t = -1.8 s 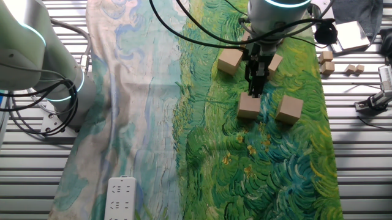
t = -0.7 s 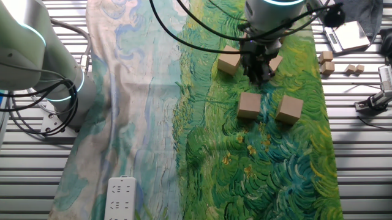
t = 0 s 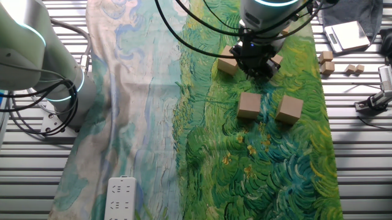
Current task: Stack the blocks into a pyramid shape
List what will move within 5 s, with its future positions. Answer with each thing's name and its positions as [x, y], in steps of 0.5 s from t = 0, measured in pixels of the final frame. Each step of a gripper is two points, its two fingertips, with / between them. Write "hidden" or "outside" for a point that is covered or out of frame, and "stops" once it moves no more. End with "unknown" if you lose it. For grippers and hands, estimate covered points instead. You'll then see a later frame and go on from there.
gripper: [249, 78]/[249, 78] [249, 78]/[249, 78] [250, 78]/[250, 78] [252, 77]/[252, 77] [265, 78]/[265, 78] [271, 82]/[271, 82] [275, 86]/[275, 86] [272, 86]/[278, 89] [262, 87]/[282, 94] [246, 83]/[278, 93] [245, 87]/[273, 95]

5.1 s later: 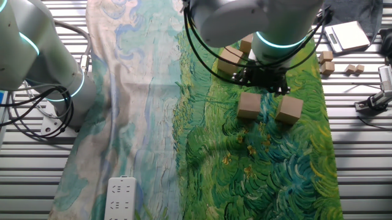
gripper: [243, 86]/[274, 95] [239, 87]/[270, 95] [238, 89]/[263, 95] [238, 89]/[263, 95] [238, 89]/[263, 95] [238, 89]/[263, 95] [238, 88]/[263, 95] [227, 85]/[259, 90] [232, 92]/[264, 97] [231, 96]/[263, 100] [231, 100]/[262, 104]

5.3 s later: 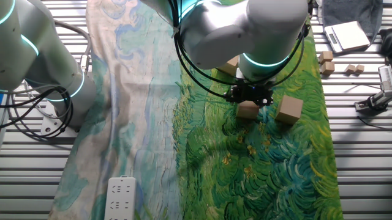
wooden cube: [247, 106] [246, 106] [245, 108] [243, 110] [242, 112] stops
gripper: [233, 103]/[259, 106] [235, 104]/[257, 107] [237, 107]/[255, 108] [233, 112]/[252, 111] stops

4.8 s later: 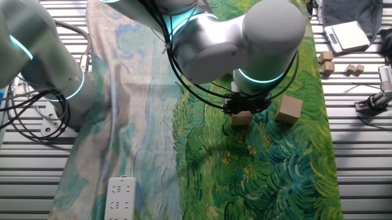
gripper: [232, 114]/[250, 113] [231, 114]/[250, 113] [230, 111]/[255, 110] [229, 102]/[256, 102] [231, 89]/[253, 92] [238, 80]/[244, 81] [236, 74]/[236, 74] [233, 72]/[233, 72] stops

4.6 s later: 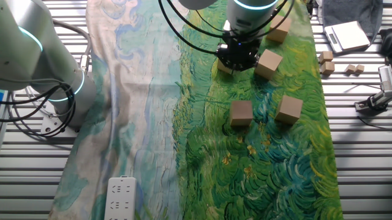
gripper: [233, 72]/[233, 72] [233, 69]/[233, 69] [228, 56]/[228, 56] [220, 46]/[227, 48] [217, 47]/[236, 53] [214, 50]/[243, 58] [215, 51]/[244, 59] [215, 54]/[243, 62] [215, 55]/[241, 63] [220, 57]/[238, 63] [222, 57]/[238, 62]

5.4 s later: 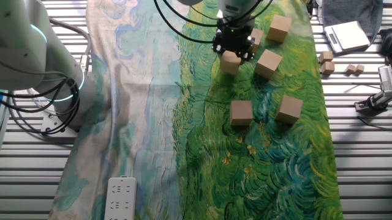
wooden cube: [231, 61] [232, 68] [231, 76] [230, 80] [230, 80] [230, 80] [230, 80] [231, 81] [235, 83] [238, 85] [239, 88]
gripper: [223, 58]/[240, 63] [223, 67]/[242, 69] [221, 77]/[240, 78] [221, 80]/[240, 80] [221, 79]/[240, 80] [221, 79]/[240, 80] [221, 78]/[239, 81] [221, 77]/[240, 82] [228, 83]/[247, 87] [229, 85]/[248, 87] [231, 90]/[250, 92]

